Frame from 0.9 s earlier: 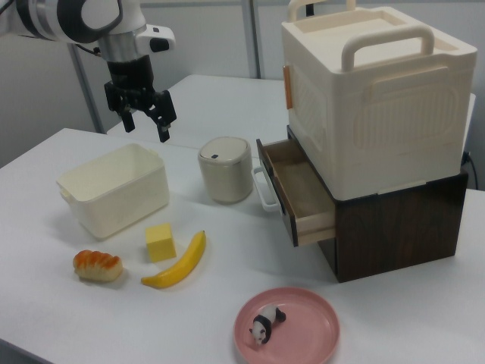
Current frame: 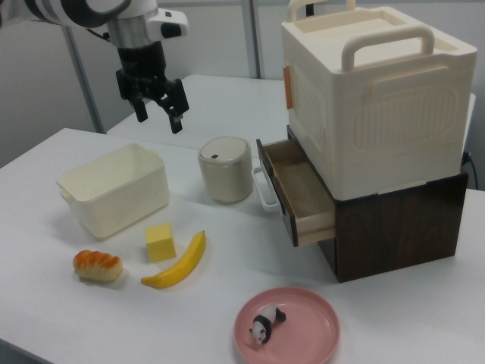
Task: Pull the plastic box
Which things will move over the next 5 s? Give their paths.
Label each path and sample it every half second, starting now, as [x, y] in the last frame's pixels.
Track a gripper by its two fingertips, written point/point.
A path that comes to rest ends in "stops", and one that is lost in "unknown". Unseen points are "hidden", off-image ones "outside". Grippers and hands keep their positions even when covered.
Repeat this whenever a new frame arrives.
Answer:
gripper: [177, 131]/[146, 121] [182, 136]/[151, 126] [161, 141]/[129, 134] [137, 111]/[102, 110] [119, 131]/[82, 139] [129, 147]/[94, 159] [130, 157]/[97, 170] [131, 167]/[99, 181] [135, 175]/[104, 190] [139, 179]/[109, 195] [145, 183]/[114, 199]

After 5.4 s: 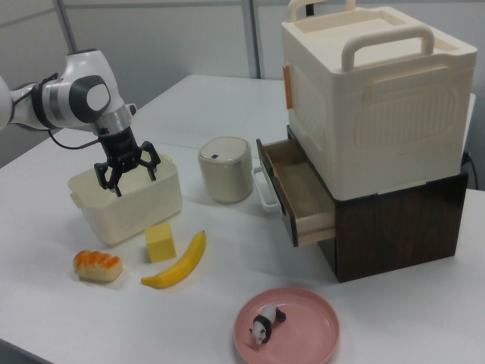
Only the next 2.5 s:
gripper: [153, 183]/[122, 199] [158, 183]/[126, 199] [161, 183]/[129, 199] [152, 148]/[117, 160] [154, 136]/[121, 134] [171, 143]/[146, 134]

